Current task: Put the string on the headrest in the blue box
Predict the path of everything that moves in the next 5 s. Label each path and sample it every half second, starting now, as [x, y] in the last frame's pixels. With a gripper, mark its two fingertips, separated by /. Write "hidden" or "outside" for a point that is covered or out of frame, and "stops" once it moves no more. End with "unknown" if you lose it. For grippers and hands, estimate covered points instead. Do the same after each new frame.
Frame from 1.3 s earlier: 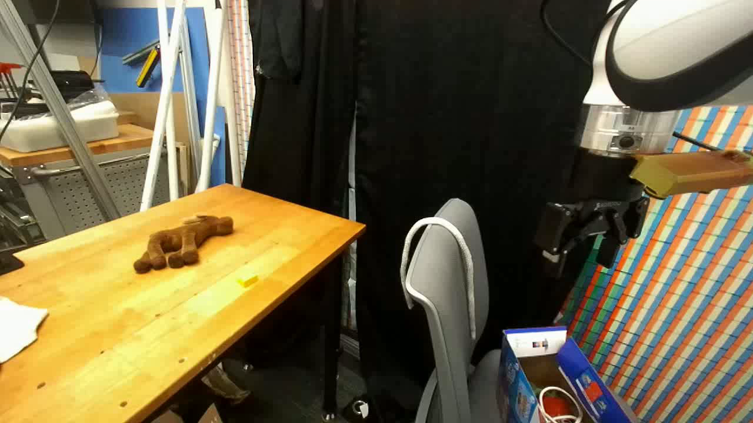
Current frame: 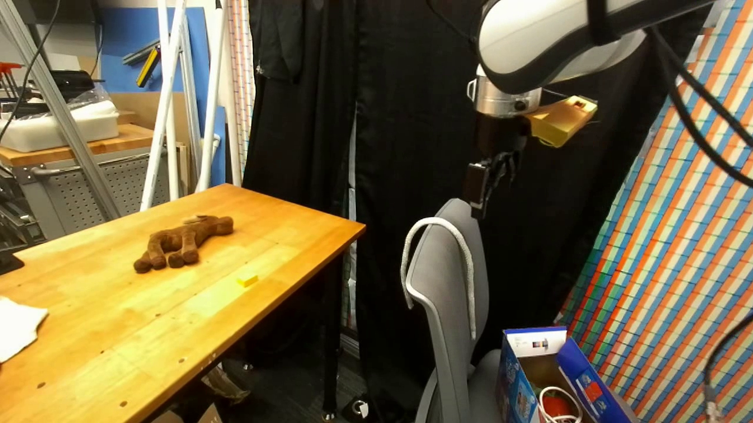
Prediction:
white rope: [441, 263] [441, 263] [440, 263] [437, 264] [434, 253] [454, 231] [498, 260] [525, 298] [527, 320] [529, 342] [548, 348]
gripper: [502, 196]/[480, 217] [456, 214]/[443, 235] [448, 228]/[442, 242] [446, 232]/[444, 235] [444, 222]/[443, 224] [471, 183]/[468, 185] [531, 243]/[528, 245] [609, 298]/[605, 300] [590, 278]/[587, 280] [532, 290]/[530, 290] [594, 318]/[590, 319]

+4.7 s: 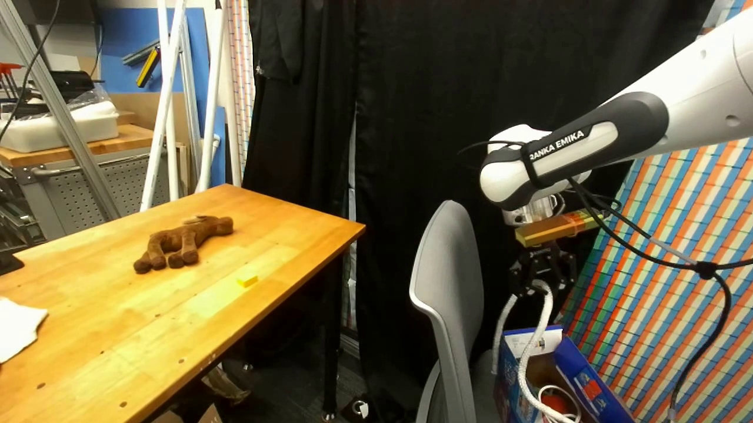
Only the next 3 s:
white rope: [529, 349] [557, 348] [582, 342] [608, 324] [637, 340] [609, 411] [598, 412]
gripper: [551, 302]/[548, 303] [606, 317]/[603, 318] [653, 301]/[649, 303] [659, 275]/[655, 278] [707, 222]/[691, 230] [735, 211]/[681, 235] [716, 214]/[654, 237]

